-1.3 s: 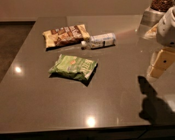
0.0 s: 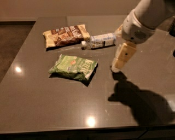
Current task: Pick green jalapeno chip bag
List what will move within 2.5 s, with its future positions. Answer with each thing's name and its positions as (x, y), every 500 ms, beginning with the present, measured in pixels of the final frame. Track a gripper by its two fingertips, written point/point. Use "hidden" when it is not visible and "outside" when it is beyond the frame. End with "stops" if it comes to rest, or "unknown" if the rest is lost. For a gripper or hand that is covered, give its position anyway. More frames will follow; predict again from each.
green jalapeno chip bag: (74, 68) (74, 68) (74, 68) (74, 67) (73, 67) (76, 60)
robot gripper: (115, 71)/(115, 33) (94, 74)/(95, 39) (78, 80)/(82, 48) (75, 82)/(79, 56) (75, 78)/(78, 67) (80, 69)/(82, 62)

